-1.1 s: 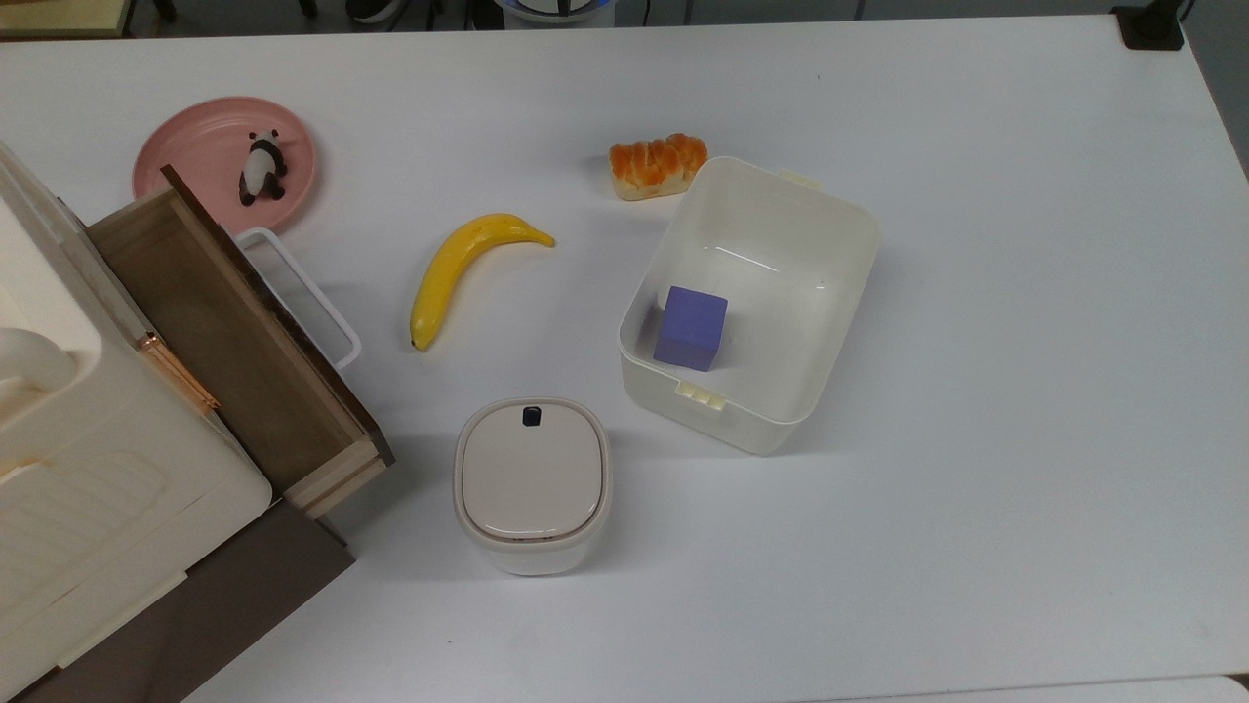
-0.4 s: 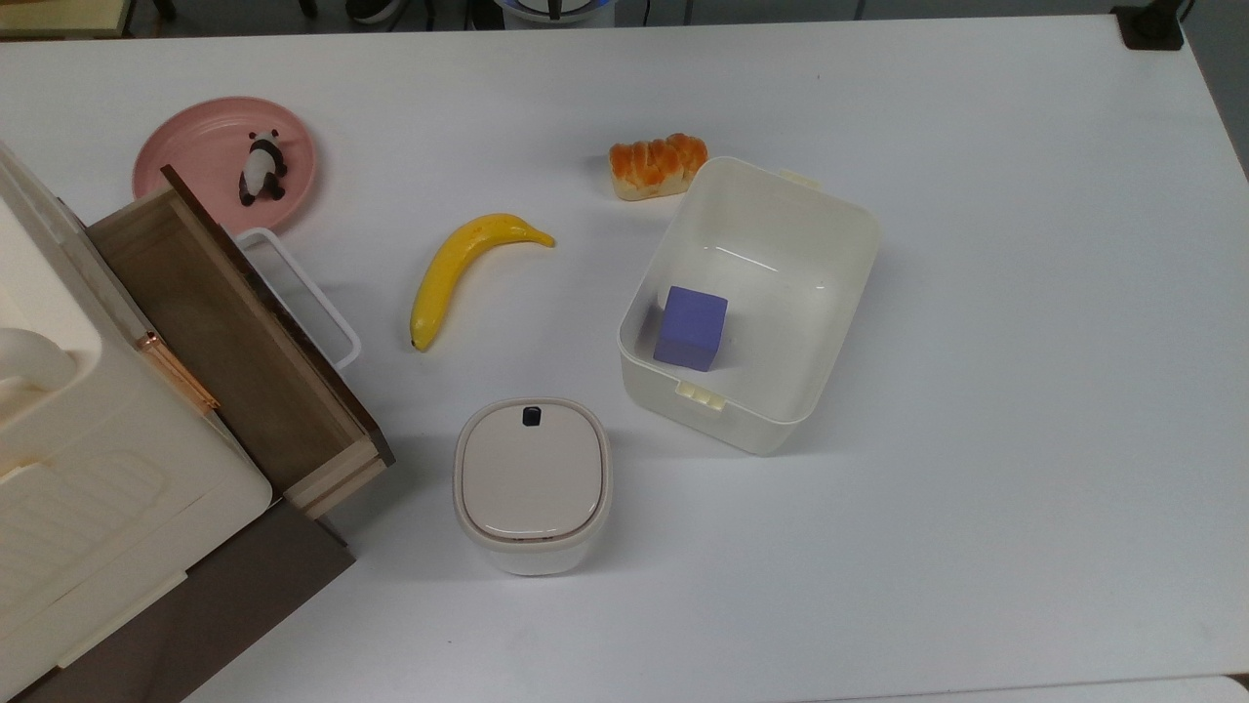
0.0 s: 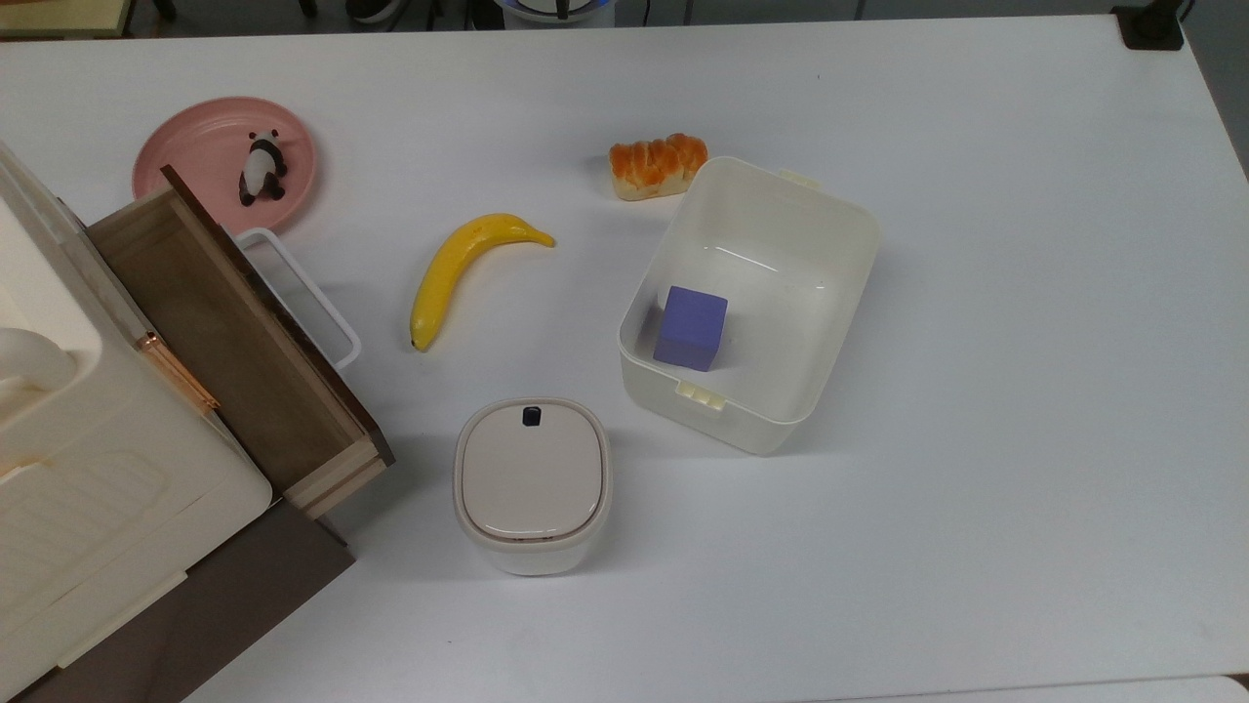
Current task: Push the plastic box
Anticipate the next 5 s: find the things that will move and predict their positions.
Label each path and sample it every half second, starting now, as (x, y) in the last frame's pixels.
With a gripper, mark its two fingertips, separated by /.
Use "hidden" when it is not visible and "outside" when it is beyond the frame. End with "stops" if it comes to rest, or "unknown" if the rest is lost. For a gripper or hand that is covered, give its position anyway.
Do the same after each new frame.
translucent white plastic box: (749, 303) (749, 303) (749, 303) (749, 303) (749, 303) (749, 303) (749, 303) (751, 303) (762, 310) (793, 327) (818, 340)
purple cube: (691, 328) (691, 328) (691, 328) (691, 328) (691, 328) (691, 328) (691, 328) (691, 328) (701, 332) (730, 347) (753, 359)
gripper: (451, 12)/(559, 14) (472, 32)/(579, 20) (553, 151)/(631, 104) (559, 213)/(612, 152) (567, 244)/(614, 180) (576, 284)/(621, 223) (585, 294)/(628, 233) (604, 294)/(645, 232) (630, 296)/(670, 234) (667, 319)/(704, 257) (692, 334)/(727, 272)

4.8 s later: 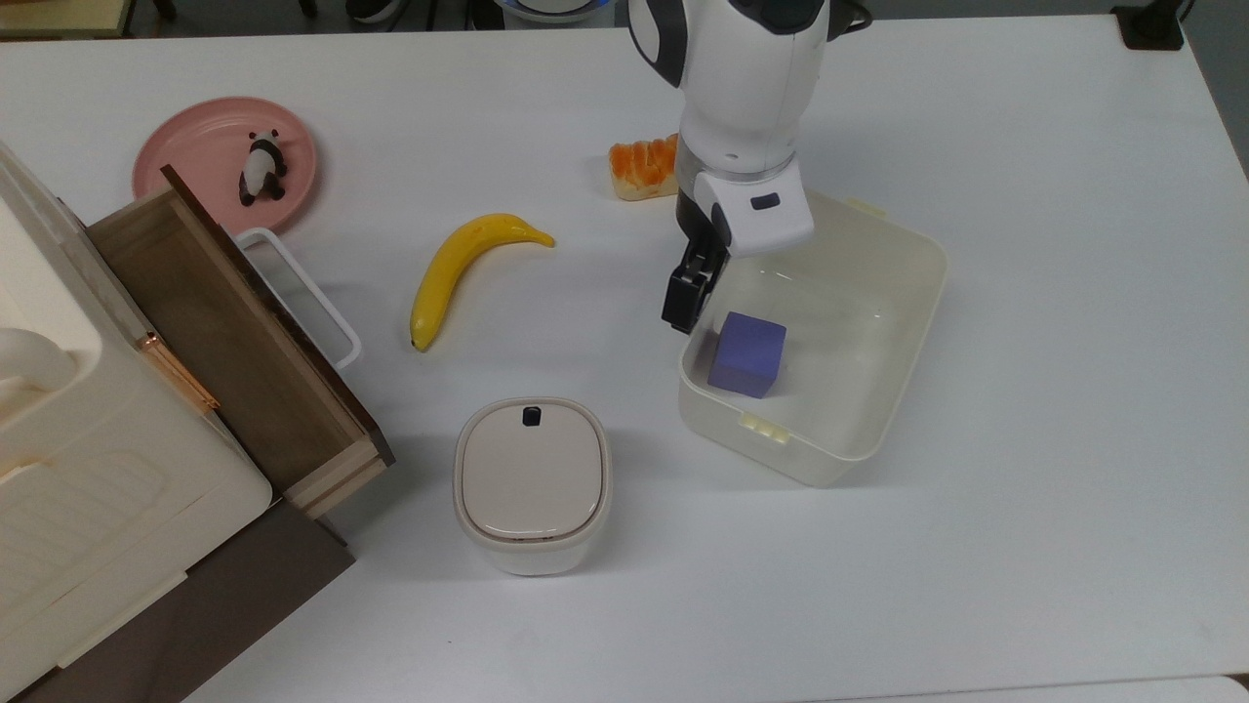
gripper: (682, 327)/(718, 265) (702, 342)/(736, 280) (668, 302)/(708, 240) (520, 108)/(590, 55) (501, 67)/(603, 60) (476, 61)/(579, 75) (448, 55)/(550, 70) (452, 55)/(554, 70) (451, 55)/(554, 68) (460, 67)/(566, 72) (474, 68)/(580, 71)

